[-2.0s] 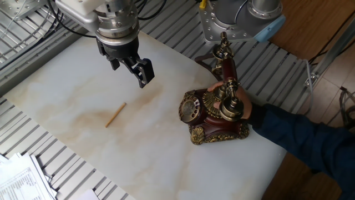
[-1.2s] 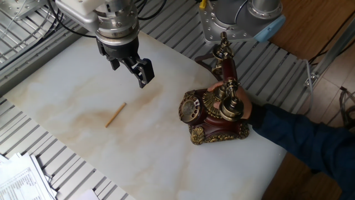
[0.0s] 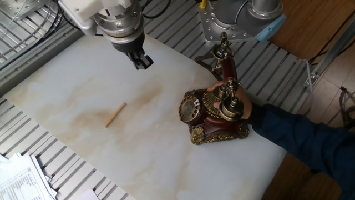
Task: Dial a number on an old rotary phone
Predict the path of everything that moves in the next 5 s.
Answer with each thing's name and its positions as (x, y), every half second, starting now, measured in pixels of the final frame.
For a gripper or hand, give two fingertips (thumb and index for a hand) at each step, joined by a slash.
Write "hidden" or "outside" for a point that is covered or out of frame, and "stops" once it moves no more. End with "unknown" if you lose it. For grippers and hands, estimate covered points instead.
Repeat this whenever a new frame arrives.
gripper: (139, 65)/(139, 65) (140, 62)/(139, 62) (132, 58)/(131, 58) (127, 56)/(127, 56) (127, 56)/(126, 56) (124, 58)/(123, 57) (117, 60)/(117, 60) (116, 64)/(115, 64) (128, 69)/(119, 63) (126, 76)/(118, 72) (118, 88)/(111, 84)

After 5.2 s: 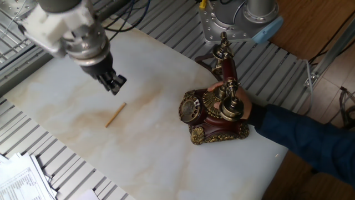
gripper: (116, 92)/(109, 88) (115, 100)/(108, 96) (113, 107)/(107, 103) (114, 109)/(107, 106) (114, 112)/(108, 109) (114, 115)/(108, 111) (114, 110)/(108, 107) (113, 110)/(106, 106) (110, 113)/(104, 110) (111, 116)/(102, 111) (116, 117)/(106, 113)

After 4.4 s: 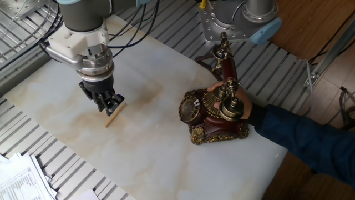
gripper: (111, 115)/(102, 110) (114, 117)/(105, 113) (119, 117)/(110, 112) (121, 115)/(112, 110) (122, 114)/(113, 109) (120, 115)/(111, 111) (119, 116)/(111, 112) (119, 117)/(111, 113) (118, 117)/(111, 113) (118, 116)/(112, 113) (115, 114)/(115, 114)

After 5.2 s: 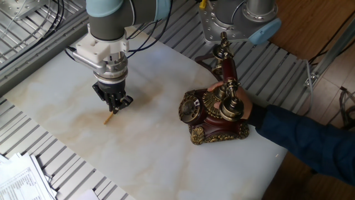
small wooden stick: (114, 112) (102, 111) (102, 108) (107, 105) (115, 106) (121, 107) (120, 107) (123, 100) (120, 94) (118, 93) (117, 95)
human hand: (215, 105)/(208, 90) (215, 105)/(208, 90) (215, 105)/(208, 90) (215, 105)/(208, 90) (215, 105)/(208, 90) (214, 105)/(208, 90) (213, 104)/(207, 90) (211, 103)/(205, 89) (209, 102)/(203, 88) stops
gripper: (114, 112)/(114, 112) (100, 108)/(100, 107) (103, 108)/(102, 108) (107, 102)/(107, 102) (113, 102)/(113, 103) (118, 105)/(118, 105) (118, 105)/(117, 105) (121, 97)/(121, 97) (116, 90)/(116, 90) (115, 90)/(114, 90) (113, 92)/(113, 92)

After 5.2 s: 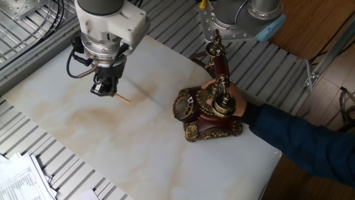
small wooden stick: (116, 95) (123, 100) (113, 96) (112, 97) (114, 99) (121, 96) (135, 96) (146, 97) (154, 99) (160, 101) (162, 100)
antique rotary phone: (209, 99) (209, 99) (209, 99) (209, 99) (209, 99) (209, 99) (206, 105) (206, 107) (206, 107) (206, 108) (209, 115)
human hand: (207, 102)/(202, 88) (207, 102)/(202, 88) (207, 102)/(202, 88) (207, 102)/(202, 88) (207, 102)/(202, 88) (207, 101)/(202, 88) (202, 106)/(202, 92) (203, 108)/(204, 93) (204, 109)/(202, 94) (204, 109)/(201, 96) (206, 116)/(204, 102)
gripper: (112, 92)/(112, 92) (119, 97)/(118, 98) (114, 96)/(113, 96) (110, 97)/(110, 97) (113, 99)/(112, 100) (116, 95)/(116, 96) (130, 95)/(130, 96) (142, 96)/(142, 96) (152, 98)/(152, 98) (158, 99)/(158, 99) (161, 99)/(161, 99)

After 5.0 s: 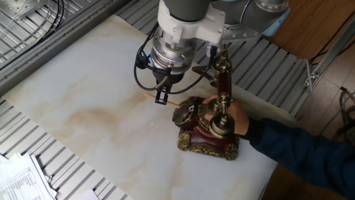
antique rotary phone: (209, 115) (208, 116) (204, 118) (197, 118) stops
human hand: (206, 116)/(204, 102) (205, 117)/(204, 103) (201, 119)/(200, 104) (194, 119)/(193, 105) stops

